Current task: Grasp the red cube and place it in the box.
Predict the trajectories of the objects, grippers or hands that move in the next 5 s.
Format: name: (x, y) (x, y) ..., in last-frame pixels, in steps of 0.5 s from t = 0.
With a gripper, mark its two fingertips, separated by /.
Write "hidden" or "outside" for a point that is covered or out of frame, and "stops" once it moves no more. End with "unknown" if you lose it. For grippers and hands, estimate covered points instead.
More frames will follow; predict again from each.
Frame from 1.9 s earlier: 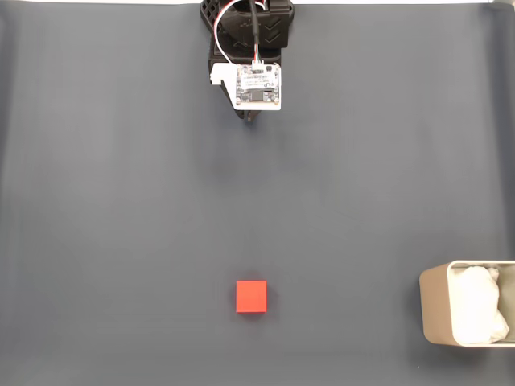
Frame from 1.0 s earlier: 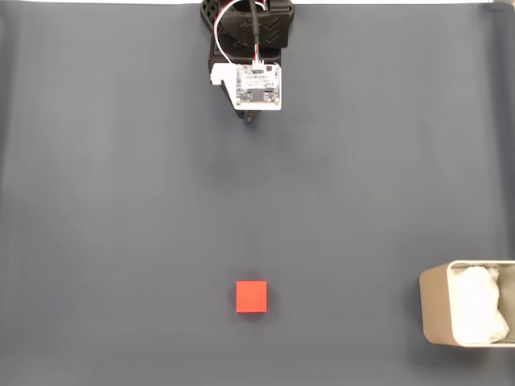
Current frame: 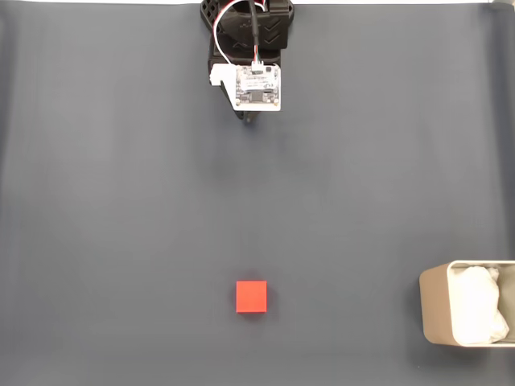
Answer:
black robot gripper: (241, 119)/(249, 121) (248, 158)/(257, 160) (259, 205)/(270, 207) (261, 235)/(276, 237) (242, 244)/(294, 247) (233, 255)/(316, 252) (234, 270)/(322, 263) (235, 283)/(324, 276) (233, 289)/(320, 284) (229, 292)/(314, 289) (226, 295)/(308, 293)

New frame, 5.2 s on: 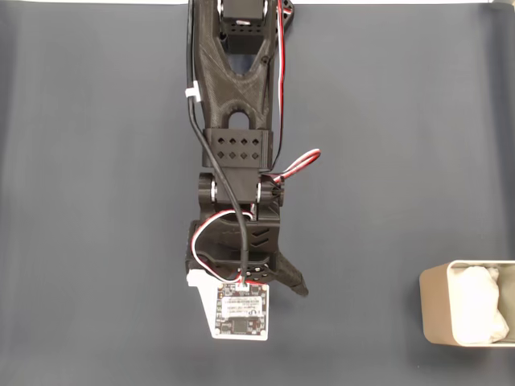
red cube: (251, 296) (252, 296) (252, 295) (253, 295) (253, 294) (256, 292) (278, 309) (335, 312) (407, 301) (480, 289) (499, 289)
black robot gripper: (224, 296)/(306, 295) (231, 298)/(311, 296) (236, 299)/(316, 297) (238, 298)/(315, 296) (238, 297)/(270, 298) (240, 296)/(272, 296) (261, 315)/(296, 313) (318, 321)/(354, 312) (391, 311)/(427, 295) (465, 301)/(500, 278) (485, 301)/(513, 277)

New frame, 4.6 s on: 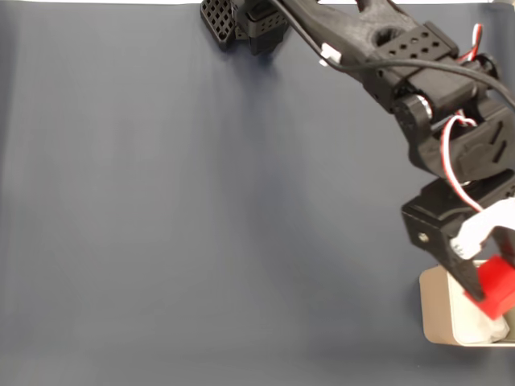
red cube: (494, 287) (500, 290) (507, 293) (508, 294) (490, 290) (489, 294) (486, 302) (469, 310) stops
black robot gripper: (480, 299)/(513, 275) (486, 302)/(513, 277) (492, 305)/(513, 280) (493, 306)/(513, 281) (474, 302)/(511, 277) (473, 306)/(510, 281) (469, 314)/(507, 288) (468, 316)/(513, 271) (468, 317)/(513, 270) (470, 318)/(513, 275) (454, 322)/(486, 298)

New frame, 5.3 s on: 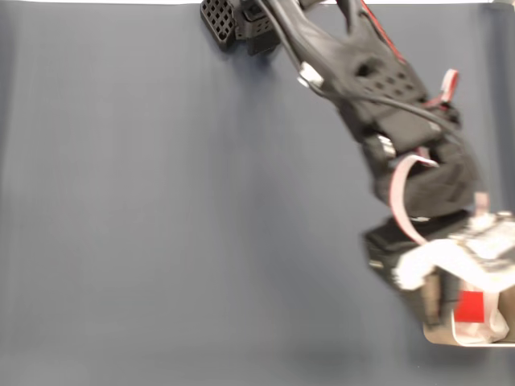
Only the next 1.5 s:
black robot gripper: (429, 328)/(443, 324) (263, 247)/(275, 249) (245, 166)/(254, 166) (243, 128)/(251, 130)

